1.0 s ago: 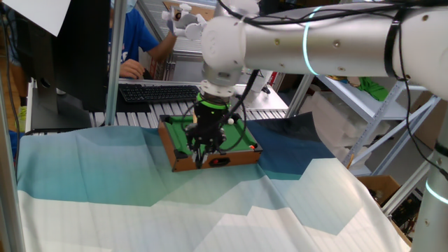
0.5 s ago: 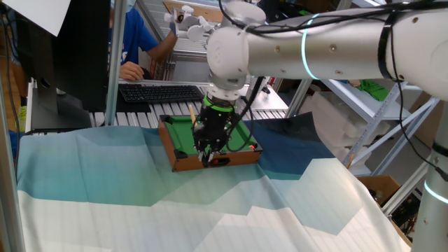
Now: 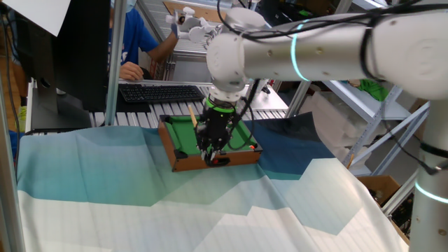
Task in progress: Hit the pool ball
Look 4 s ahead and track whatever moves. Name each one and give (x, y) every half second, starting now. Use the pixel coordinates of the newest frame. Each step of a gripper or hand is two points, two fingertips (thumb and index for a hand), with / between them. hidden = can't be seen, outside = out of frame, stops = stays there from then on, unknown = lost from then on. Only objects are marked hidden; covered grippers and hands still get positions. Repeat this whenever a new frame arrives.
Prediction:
wooden pool cue with black handle: (199, 137) (197, 135) (194, 134) (192, 133) stops
human hand on the left: (143, 72)/(141, 78) (143, 72)/(141, 78) (143, 72)/(141, 78) (143, 72)/(141, 78) (142, 72)/(141, 78) (142, 72)/(141, 78) (142, 72)/(141, 78) (151, 72)/(152, 78) (157, 72)/(160, 78)
gripper: (203, 157)/(207, 158) (202, 157)/(206, 157) (199, 155)/(203, 155) (198, 157)/(202, 156) (197, 158)/(201, 158) (198, 159)/(202, 159) (196, 160)/(204, 160) (198, 155)/(213, 155) (212, 161)/(215, 161)

